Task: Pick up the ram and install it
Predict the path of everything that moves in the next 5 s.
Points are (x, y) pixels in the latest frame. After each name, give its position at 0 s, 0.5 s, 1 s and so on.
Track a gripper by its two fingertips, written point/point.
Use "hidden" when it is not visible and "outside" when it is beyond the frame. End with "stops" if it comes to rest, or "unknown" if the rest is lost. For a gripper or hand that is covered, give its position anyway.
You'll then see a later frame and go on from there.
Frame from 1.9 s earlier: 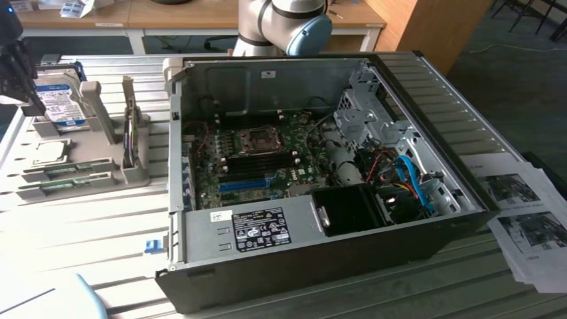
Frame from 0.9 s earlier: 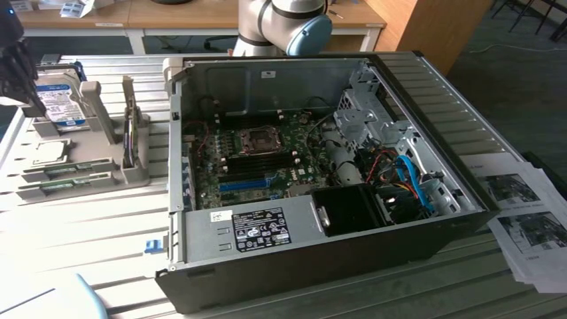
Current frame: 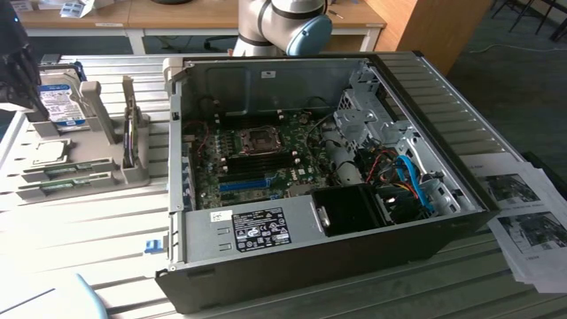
black robot gripper: (38, 121)/(35, 84) (41, 124)/(37, 87) (43, 126)/(39, 90) (44, 128)/(41, 92) (44, 129)/(41, 93) (44, 130)/(40, 94) (43, 132)/(40, 95) (42, 134)/(39, 98) (40, 137)/(37, 101) (38, 142)/(36, 105) (39, 144)/(36, 107)

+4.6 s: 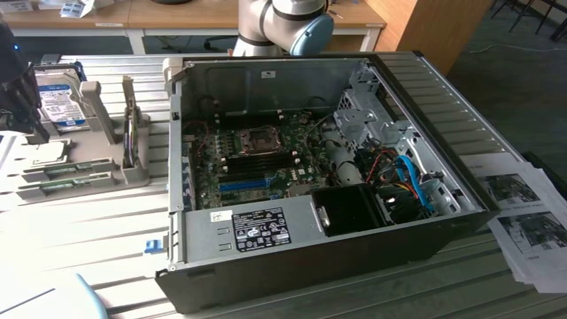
black robot gripper: (38, 143)/(35, 105) (39, 144)/(37, 107) (41, 146)/(38, 109) (42, 147)/(39, 111) (43, 149)/(40, 113) (44, 151)/(42, 114) (46, 153)/(43, 117) (48, 156)/(44, 119) (50, 158)/(46, 121) (51, 159)/(48, 124) (53, 162)/(49, 126)

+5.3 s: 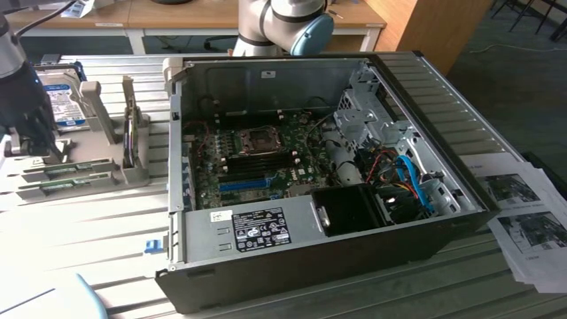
black robot gripper: (53, 163)/(50, 128) (54, 164)/(51, 129) (55, 165)/(52, 131) (55, 166)/(53, 132) (56, 167)/(54, 133) (56, 168)/(54, 134) (56, 169)/(54, 135) (56, 171)/(54, 136) stops

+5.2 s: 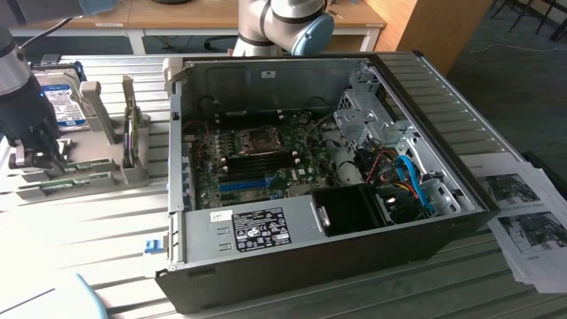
black robot gripper: (57, 175)/(55, 139) (57, 176)/(56, 140) (58, 177)/(56, 141) (59, 177)/(58, 142) (62, 177)/(60, 142) (66, 177)/(64, 142) (69, 178)/(67, 143) (70, 178)/(67, 144) stops

